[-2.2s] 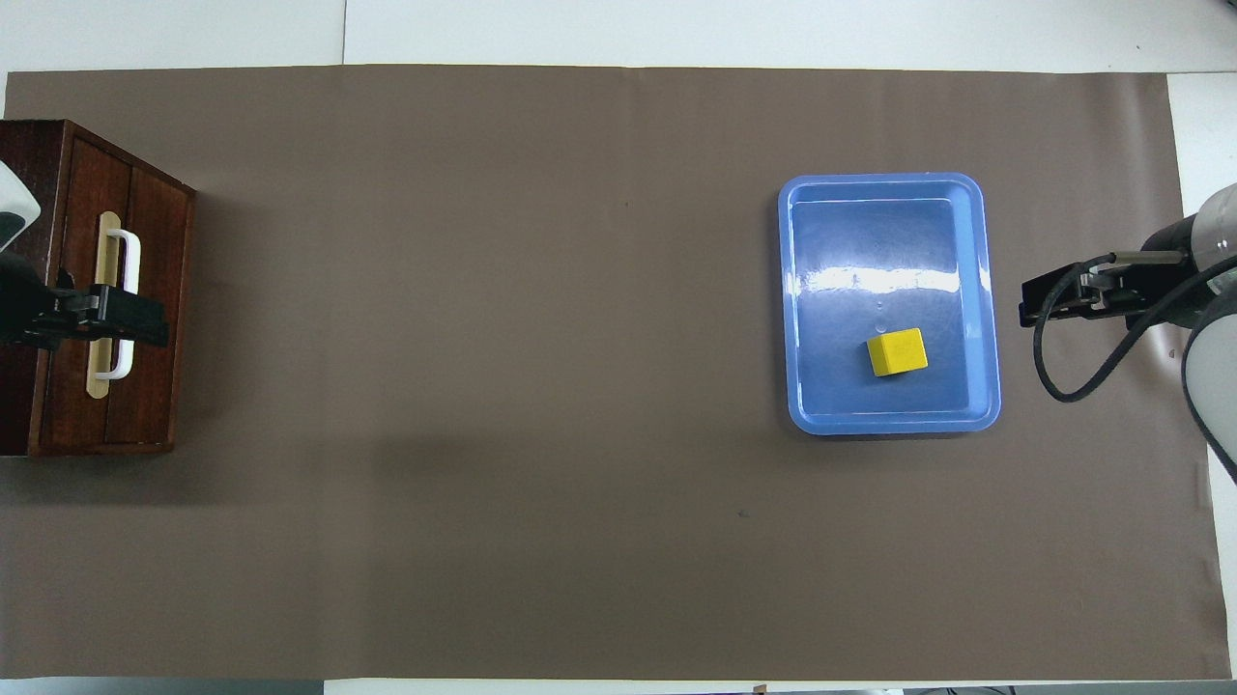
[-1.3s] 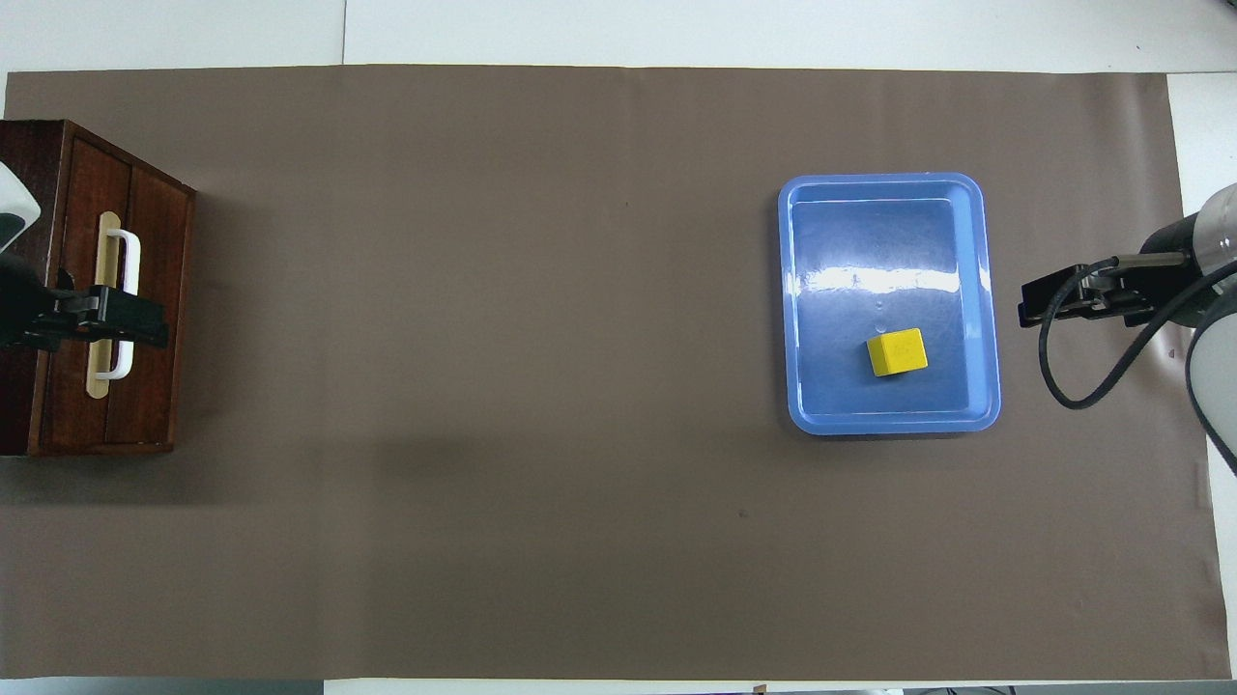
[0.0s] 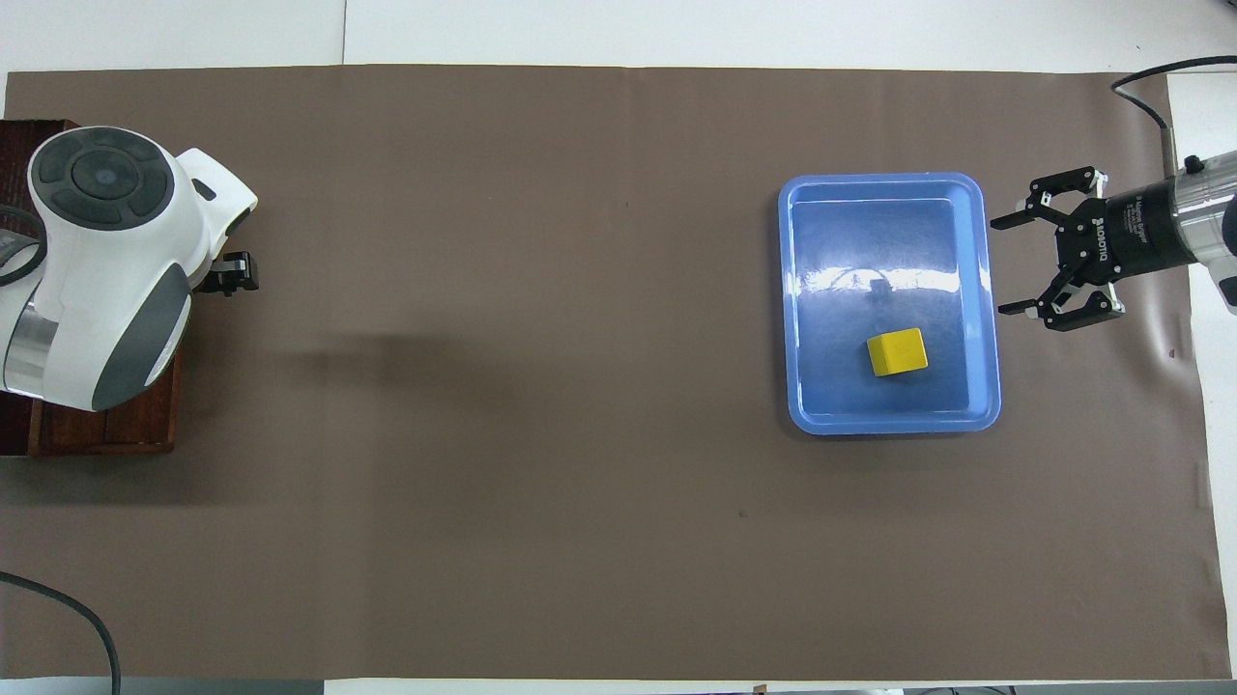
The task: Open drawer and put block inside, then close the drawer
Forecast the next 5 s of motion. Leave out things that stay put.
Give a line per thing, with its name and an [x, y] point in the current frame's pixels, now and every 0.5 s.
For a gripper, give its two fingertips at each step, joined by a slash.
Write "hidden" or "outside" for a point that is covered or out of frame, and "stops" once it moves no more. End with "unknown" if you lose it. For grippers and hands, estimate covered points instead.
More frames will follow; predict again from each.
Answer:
wooden drawer with white handle: [70, 293] [70, 293] [70, 293] [70, 293] [86, 293] [119, 293] [141, 293] stops
robot's left gripper: [211, 282]/[112, 286] [189, 284]/[92, 286] [198, 287]/[106, 287] [209, 282]/[119, 281] [242, 277]/[154, 278] [302, 279]/[218, 278] [325, 283]/[243, 281] [324, 271]/[238, 273] [338, 253]/[251, 270] [350, 226]/[279, 279] [375, 226]/[327, 301]
robot's right gripper: [1001, 306]/[994, 228] [966, 339]/[950, 271] [941, 357]/[925, 289] [931, 372]/[914, 306] [921, 374]/[907, 309] [911, 378]/[898, 313] [910, 381]/[898, 317] [907, 383]/[894, 319] [908, 384]/[896, 321] [909, 384]/[897, 322] [908, 374]/[900, 332]

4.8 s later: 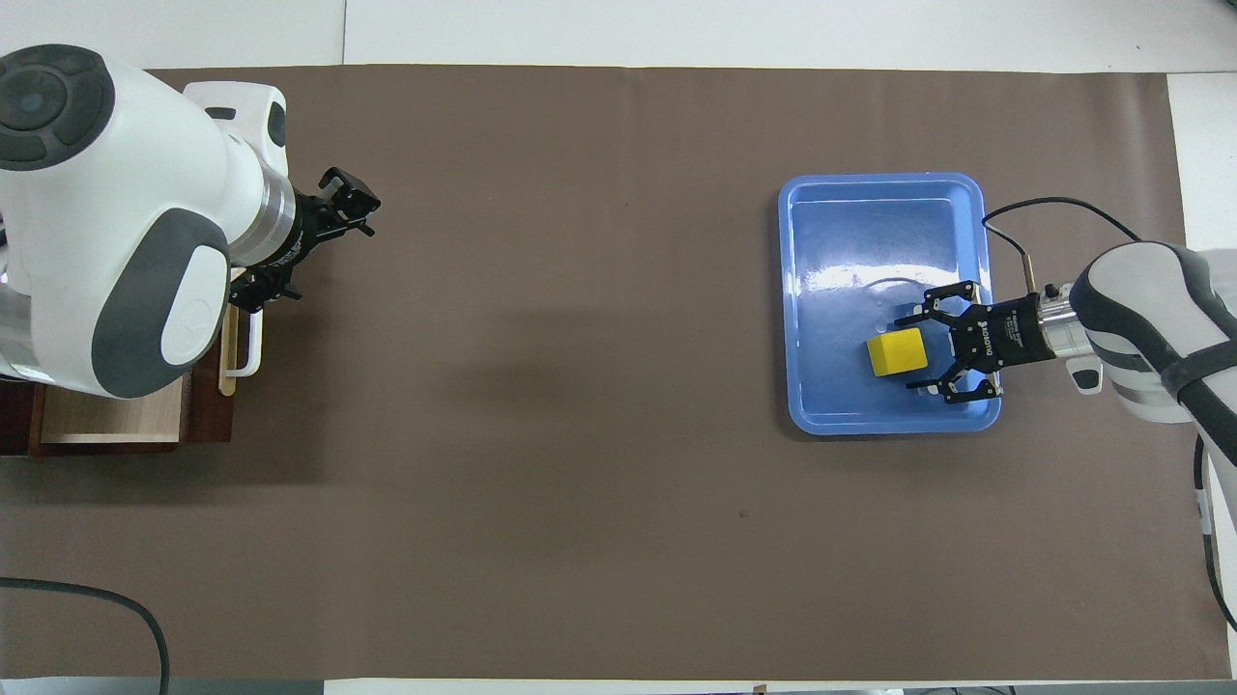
yellow block: [897, 351] [897, 353] [899, 346] [878, 298] [796, 271] [703, 281] [648, 289] hidden hidden hidden hidden
robot's left gripper: [356, 222]/[297, 290] [408, 243]/[376, 326] [442, 263]/[413, 351] [455, 267]/[438, 363] [458, 257]/[458, 349] [521, 217]/[530, 306] [579, 227]/[588, 312] [606, 244]/[614, 329] [592, 240]/[601, 323] stops
robot's right gripper: [908, 380]/[898, 327] [907, 372]/[901, 334] [910, 363]/[904, 324] [895, 319]/[888, 277] [810, 292]/[804, 248] [718, 301]/[712, 257] [669, 312]/[663, 267] [623, 311]/[620, 266] stops

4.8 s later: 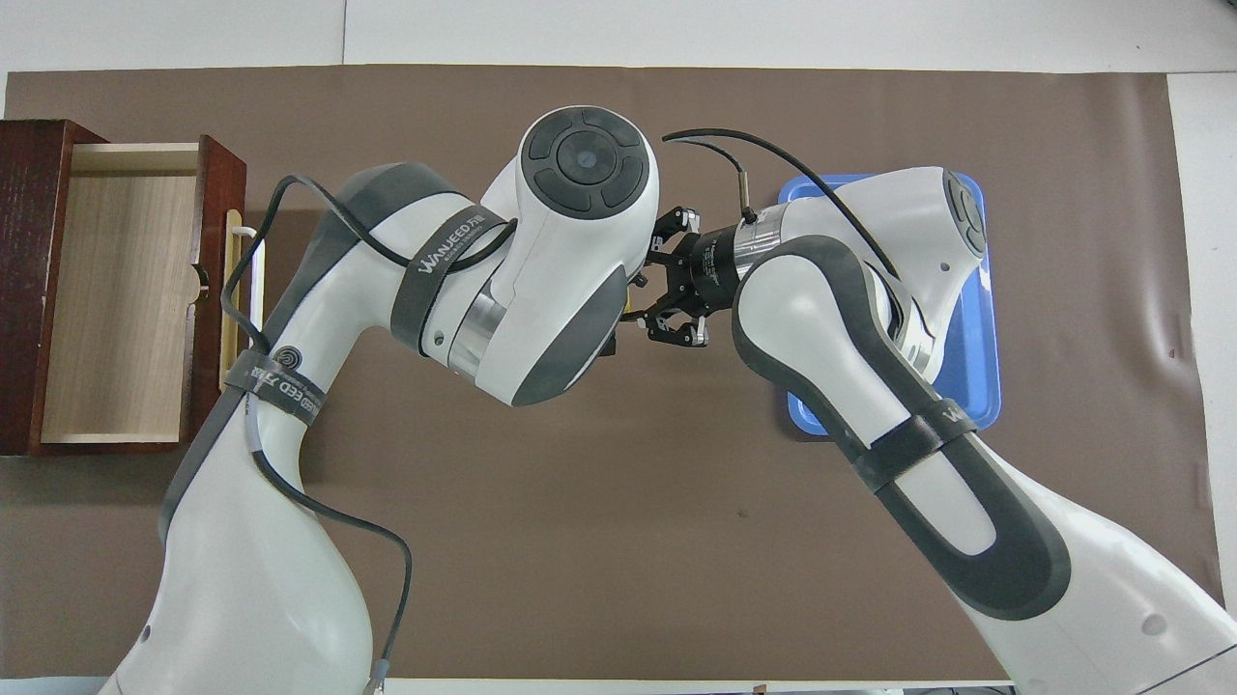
yellow block: hidden hidden hidden [501, 266] [371, 250] [177, 241] [124, 266] [145, 294] [148, 312] stops
robot's left gripper: [583, 245]/[593, 325] [584, 258]/[592, 318] [585, 266]/[591, 312] [562, 254]/[569, 301] [359, 220]/[359, 275] [134, 208]/[127, 263] [92, 230]/[85, 282] [136, 272]/[125, 319] [113, 287]/[104, 333] [124, 289]/[118, 335] [131, 292]/[126, 338]
robot's right gripper: [625, 313]/[622, 268] [626, 314]/[623, 269] [626, 314]/[623, 269] [642, 326]/[638, 250] [716, 319]/[709, 240] [816, 331]/[788, 252] [946, 353]/[892, 283] [1067, 368]/[988, 317] [1144, 372]/[1045, 342] [1175, 352]/[1072, 332] [1190, 324]/[1083, 309]

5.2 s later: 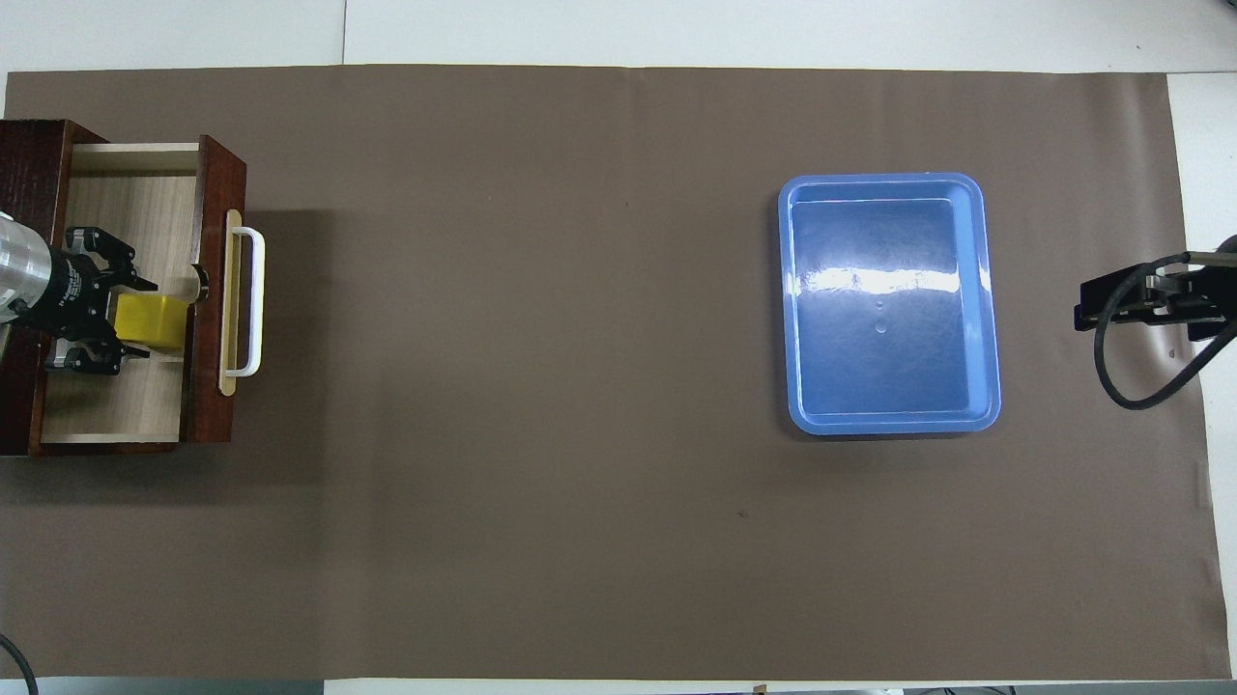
wooden drawer with white handle: [141, 293] [141, 293] [141, 293] [141, 293] [140, 293] [132, 293] [94, 293] [74, 293] stops
robot's left gripper: [130, 287]/[124, 344] [115, 259]/[104, 342] [216, 241]/[210, 330] [231, 254]/[227, 336] [218, 257]/[215, 337] [196, 254]/[192, 335] [127, 252]/[124, 333] [65, 250]/[63, 333] [64, 250]/[59, 333] [59, 255]/[4, 344] [134, 324]/[26, 365]

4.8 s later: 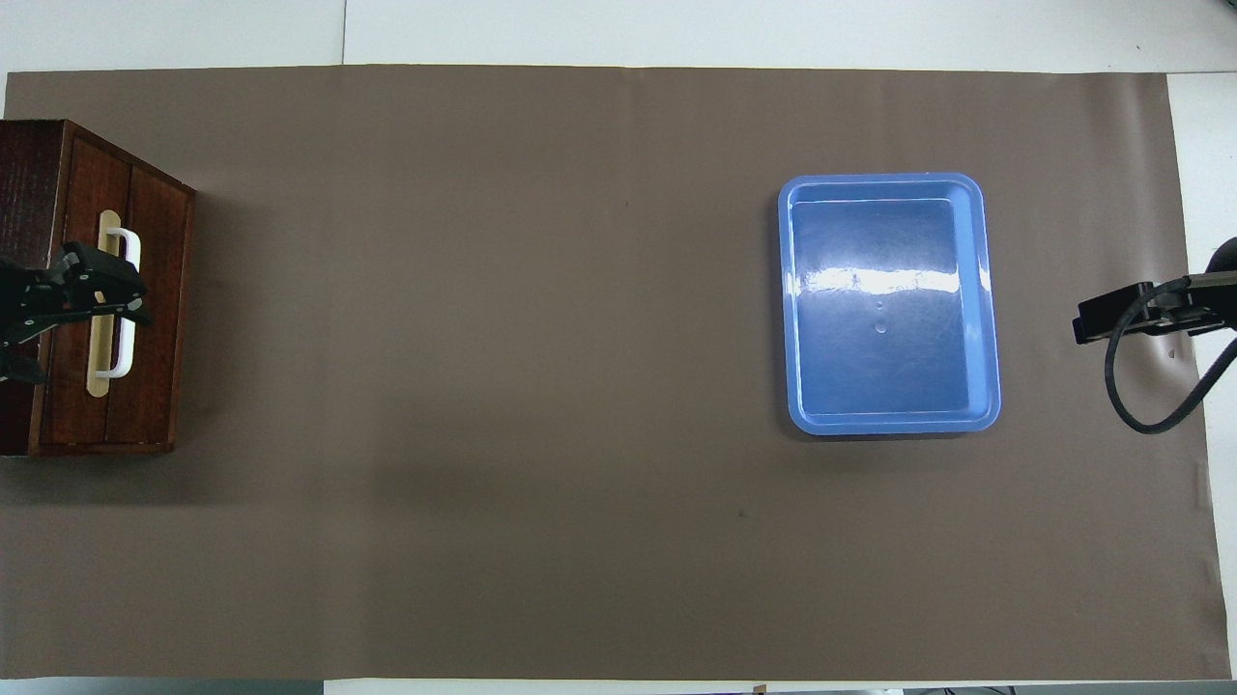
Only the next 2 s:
robot's left gripper: [122, 311]/[22, 369] [138, 330]/[30, 349] [144, 333]/[36, 344] [159, 336]/[51, 341] [162, 338]/[55, 343]

